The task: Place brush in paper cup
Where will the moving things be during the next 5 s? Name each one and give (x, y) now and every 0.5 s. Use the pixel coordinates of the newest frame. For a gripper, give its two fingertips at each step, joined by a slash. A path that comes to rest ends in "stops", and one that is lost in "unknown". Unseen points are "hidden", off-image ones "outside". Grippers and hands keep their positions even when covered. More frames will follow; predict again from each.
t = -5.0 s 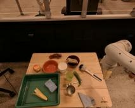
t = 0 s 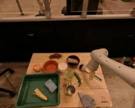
robot's right gripper: (89, 79)/(85, 68) (90, 79)/(85, 68) (92, 78)/(91, 66) (88, 78)/(88, 67) (89, 78)/(89, 68) (90, 78)/(90, 69) (90, 78)/(90, 70) (90, 75)/(90, 73) (90, 74)/(90, 73) (91, 72)/(91, 71) (90, 71)/(90, 70)

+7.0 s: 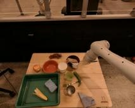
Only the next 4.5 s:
white dish brush with black bristles: (82, 64) (82, 62) (78, 62) (74, 64) (69, 65) (66, 65) (64, 64) stops
robot's right gripper: (82, 63)/(82, 63) (82, 62)/(82, 61) (79, 62)/(78, 61) (74, 63)/(74, 62) (69, 65)/(69, 64) (66, 65)/(66, 64) (64, 64)/(64, 64) (64, 64)/(63, 63) (64, 67)/(62, 60) (65, 70)/(62, 58)

